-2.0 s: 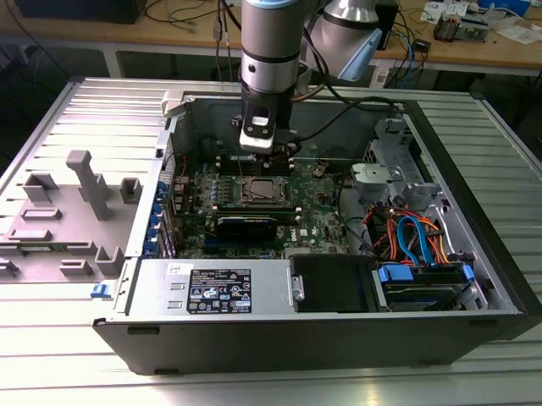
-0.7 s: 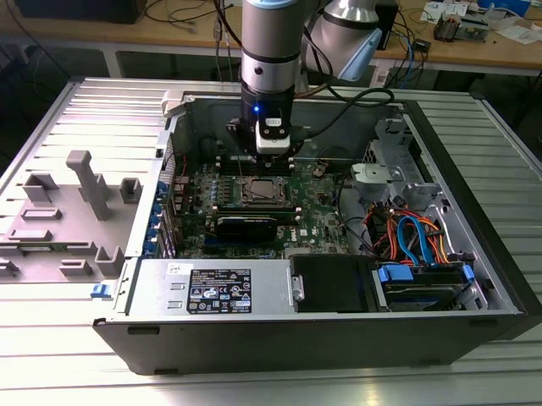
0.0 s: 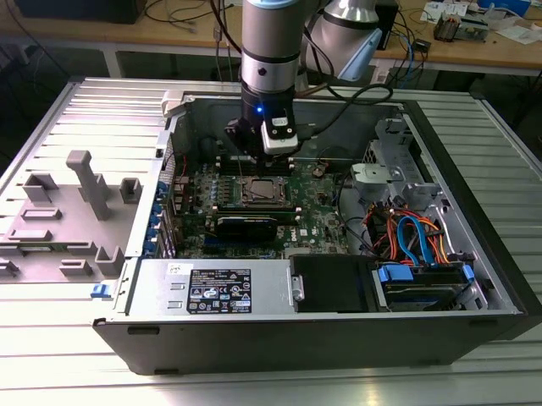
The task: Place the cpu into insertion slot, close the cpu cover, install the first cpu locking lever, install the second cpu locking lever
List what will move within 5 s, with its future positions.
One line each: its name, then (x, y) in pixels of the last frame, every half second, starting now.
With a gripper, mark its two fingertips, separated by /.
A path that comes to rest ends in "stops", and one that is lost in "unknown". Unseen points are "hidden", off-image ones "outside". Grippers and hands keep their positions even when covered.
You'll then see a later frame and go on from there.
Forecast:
gripper: (261, 173)/(261, 173) (261, 174)/(261, 174) (261, 174)/(261, 174) (255, 174)/(255, 173) (251, 173)/(251, 173) (251, 173)/(251, 173) (251, 170)/(251, 170) (245, 169)/(245, 169) (236, 169)/(235, 169) stops

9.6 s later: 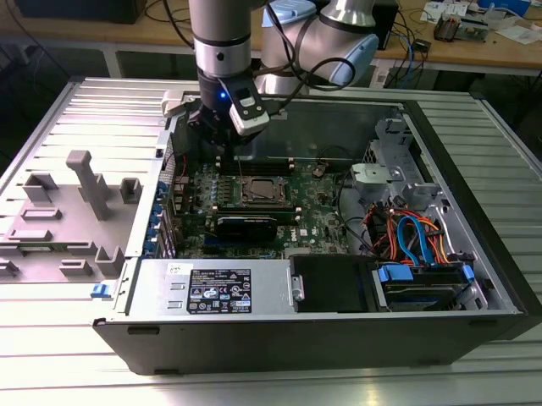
thin metal CPU locking lever: (240, 167) (243, 166) (245, 166) (249, 166) (254, 167) stops
gripper: (230, 160)/(230, 160) (231, 158)/(231, 158) (236, 158)/(235, 158) (247, 159)/(247, 159) (253, 160)/(252, 160) (253, 161)/(252, 161) (253, 161)/(252, 161) (253, 161)/(252, 161) (255, 164)/(255, 164) stops

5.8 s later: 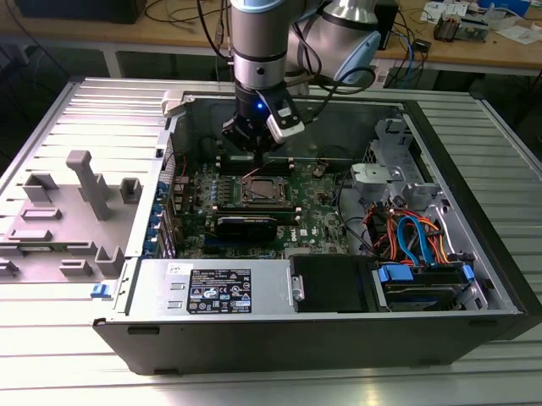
gripper: (258, 165)/(258, 165) (260, 164)/(260, 164) (261, 164)/(261, 164) (265, 165)/(265, 165) (268, 167)/(268, 167) (269, 168)/(268, 168) (269, 168)/(268, 168) (269, 169)/(269, 169) (270, 170)/(270, 170) stops

